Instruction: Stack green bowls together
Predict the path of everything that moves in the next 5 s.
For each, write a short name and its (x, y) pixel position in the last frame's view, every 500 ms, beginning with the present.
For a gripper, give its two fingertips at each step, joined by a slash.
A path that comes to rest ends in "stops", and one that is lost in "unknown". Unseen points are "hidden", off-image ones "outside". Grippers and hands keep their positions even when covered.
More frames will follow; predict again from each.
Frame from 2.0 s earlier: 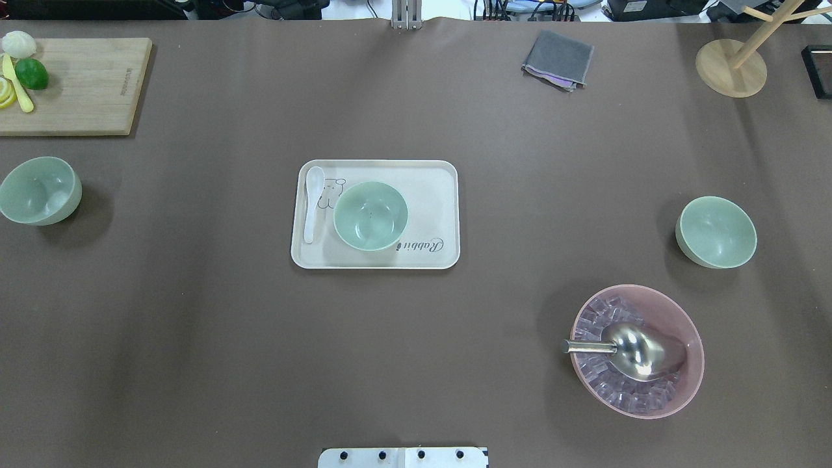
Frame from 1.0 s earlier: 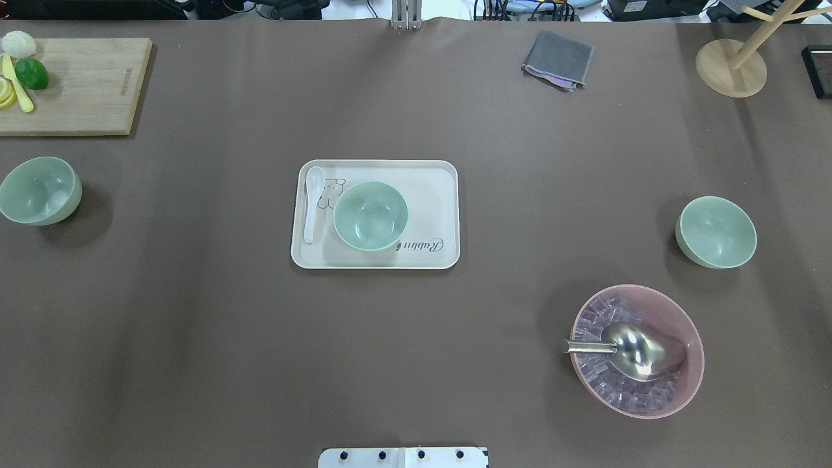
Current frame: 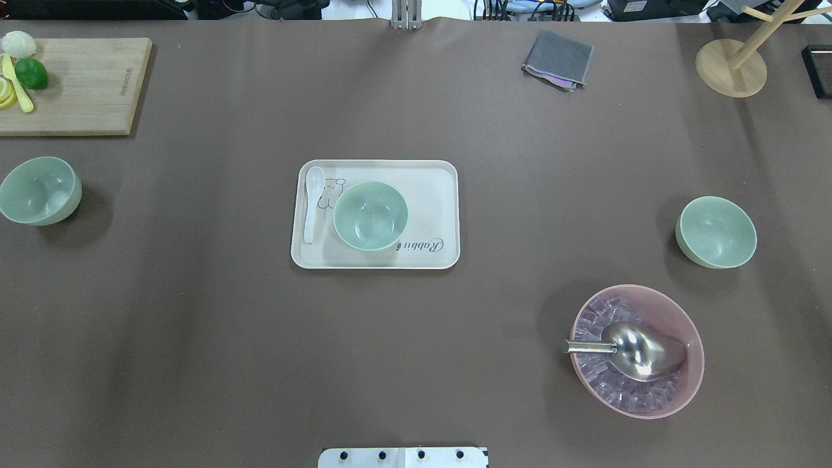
green bowl: (716, 233) (716, 233) (716, 233) (716, 233) (716, 233) (716, 233) (716, 233) (716, 233) (716, 233) (698, 220) (633, 187)
robot's right gripper: outside outside outside outside (786, 180)/outside (741, 189)/(787, 176) (732, 195)/(775, 185) (723, 210)/(763, 200) (727, 217)/(749, 211) (729, 216)/(731, 215) (662, 179)/(664, 178)

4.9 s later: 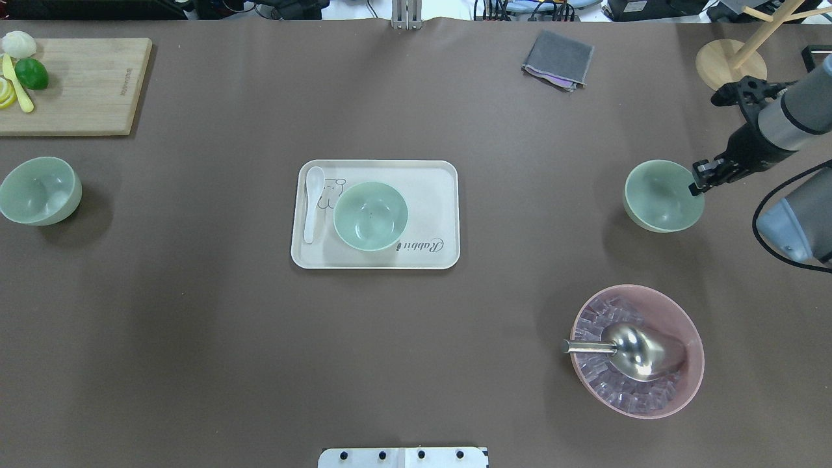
green bowl: (664, 196) (556, 164) (477, 167) (402, 176) (375, 182) (365, 192) (363, 199) (365, 211) stops
robot's left gripper: outside outside outside outside outside/(5, 151) outside/(11, 151) outside/(13, 153) outside/(17, 154) outside/(17, 157) outside/(21, 165) outside/(34, 184)
robot's right gripper: (690, 190)/(692, 190) (585, 165)/(588, 166) (502, 168)/(504, 169) (435, 186)/(438, 186) (410, 192)/(413, 193) (404, 203)/(407, 203) (401, 210)/(404, 211) (399, 215)/(402, 215) (388, 203)/(423, 214) (434, 167)/(482, 185) (468, 154)/(515, 171)

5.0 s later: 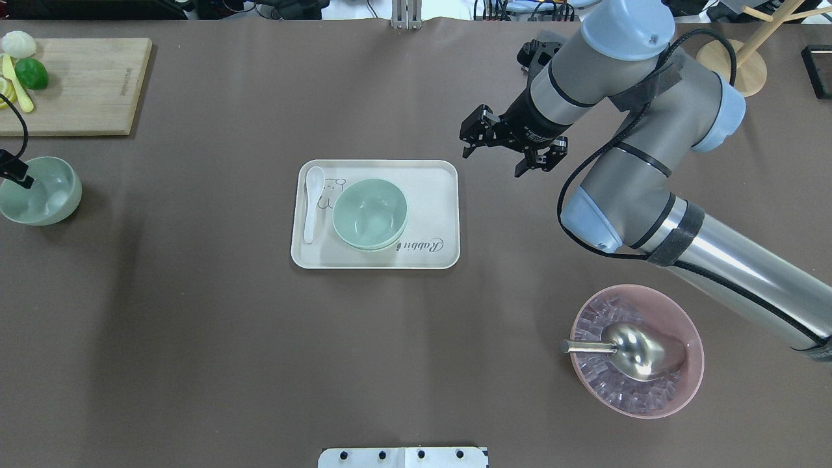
green bowl: (40, 191) (57, 181) (74, 170) (203, 170) (299, 180) (347, 198) (367, 206) stops
robot's left gripper: outside/(34, 184) (17, 186)/(31, 187) (45, 169)/(47, 169) (157, 156)/(159, 156) (270, 186)/(273, 186) (313, 205)/(315, 204) (332, 208)/(333, 208) (333, 206)/(336, 206) (306, 197)/(349, 195) (239, 169)/(285, 167) (102, 129)/(149, 141)
robot's right gripper: (468, 154)/(515, 171) (500, 145)/(546, 160) (546, 133)/(592, 147) (637, 128)/(682, 138) (690, 141)/(735, 147) (711, 149)/(756, 153) (716, 149)/(760, 153) (716, 150)/(760, 154) (716, 148)/(761, 152) (748, 140)/(794, 142) (793, 141)/outside

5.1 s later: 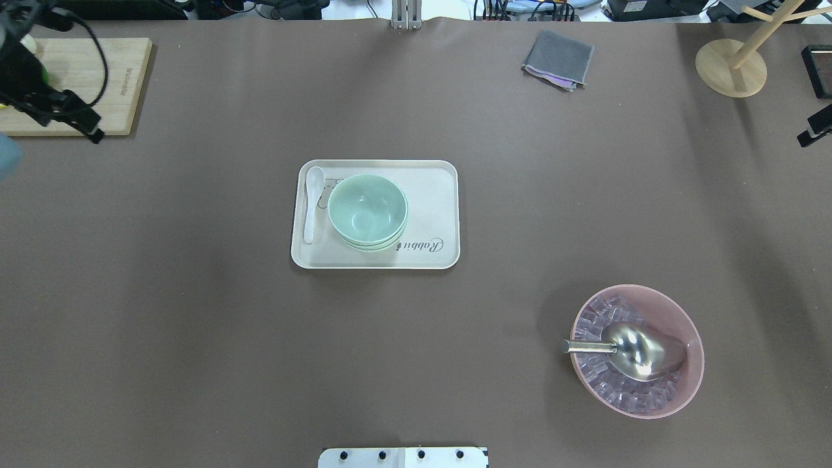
robot's left gripper: (52, 121)/(98, 138) outside outside outside outside outside outside outside outside outside outside
robot's right gripper: (806, 142)/outside outside outside outside stops

